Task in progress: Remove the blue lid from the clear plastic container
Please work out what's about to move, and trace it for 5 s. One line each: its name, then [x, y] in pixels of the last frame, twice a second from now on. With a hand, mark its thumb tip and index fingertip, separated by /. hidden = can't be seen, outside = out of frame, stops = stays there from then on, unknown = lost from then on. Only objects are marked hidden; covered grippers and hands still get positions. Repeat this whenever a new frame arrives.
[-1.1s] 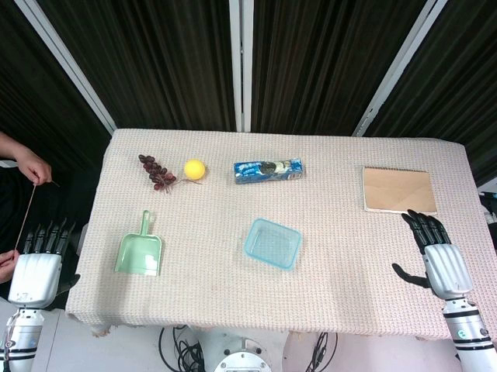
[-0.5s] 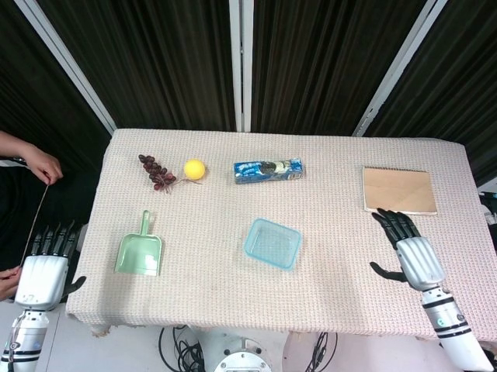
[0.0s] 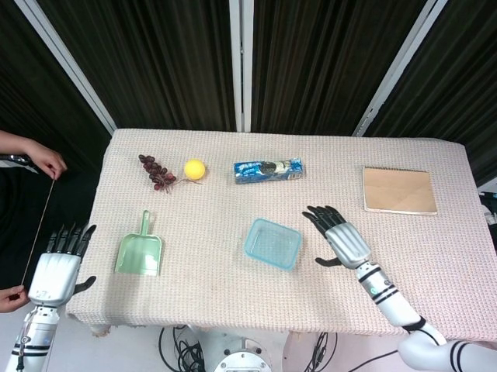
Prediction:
blue plastic lid: [273, 243] [260, 238] [248, 232] [248, 232] [249, 232] [251, 232] stops
clear plastic container: [273, 245] [260, 240] [248, 234] [248, 234] [249, 234] [251, 233] stops
left robot hand: [95, 277]/[95, 226] [117, 270]/[125, 220] [171, 263]/[192, 217] [220, 258]/[247, 215] [231, 253]/[254, 209] [231, 251]/[253, 207] [236, 251]/[254, 209] stops
right robot hand: [315, 259]/[302, 212] [284, 246]/[265, 204] [298, 237]/[283, 190] [337, 238]/[328, 186] [334, 251]/[322, 200] [316, 263]/[299, 216] [283, 265]/[272, 243] [273, 260]/[264, 244] [272, 260]/[263, 244] [270, 258]/[262, 241] [270, 255]/[264, 237]
person's left hand: [54, 177]/[57, 177] [55, 173]/[61, 172] [55, 175]/[62, 173] [56, 174]/[62, 174] [51, 171]/[57, 172] [36, 162]/[40, 164] [23, 152]/[27, 152] [32, 157]/[36, 157] [37, 157]/[41, 158] [51, 162]/[56, 164] [65, 168]/[70, 171]

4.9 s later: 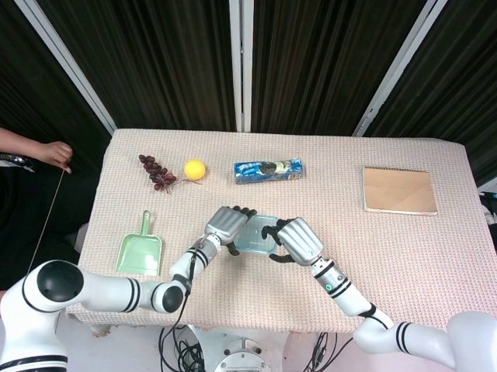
blue plastic lid: [253, 232] [253, 231] [253, 231] [252, 232] [251, 232] [251, 231] [255, 232] [267, 227] [303, 212] [322, 229] [325, 231]
left robot hand: [238, 254]/[257, 212] [238, 252]/[258, 210] [238, 252]/[259, 210] [236, 253]/[257, 211] [235, 255]/[258, 213] [235, 256]/[260, 215] [232, 255]/[257, 212] [221, 249]/[243, 204] [197, 236]/[213, 187] [144, 232]/[147, 178] [90, 246]/[82, 192]
right robot hand: [269, 256]/[264, 237] [270, 254]/[265, 236] [270, 253]/[265, 235] [266, 253]/[261, 238] [264, 252]/[259, 238] [265, 245]/[260, 236] [267, 244]/[263, 239] [283, 239]/[281, 236] [319, 227]/[317, 221] [344, 244]/[331, 205] [392, 247]/[395, 198]
person's left hand: [65, 167]/[70, 171] [67, 169]/[73, 172] [67, 164]/[78, 166] [68, 171]/[76, 173] [59, 166]/[64, 166] [38, 147]/[43, 149] [22, 143]/[31, 151] [8, 194]/[14, 192] [1, 208]/[8, 203] [1, 205]/[8, 199] [2, 181]/[20, 189]
person's right hand: outside [29, 284]/[26, 293] [23, 286]/[20, 298] [22, 283]/[19, 294] [17, 290]/[14, 297] outside outside [4, 226]/[7, 234] [2, 215]/[3, 229] outside outside

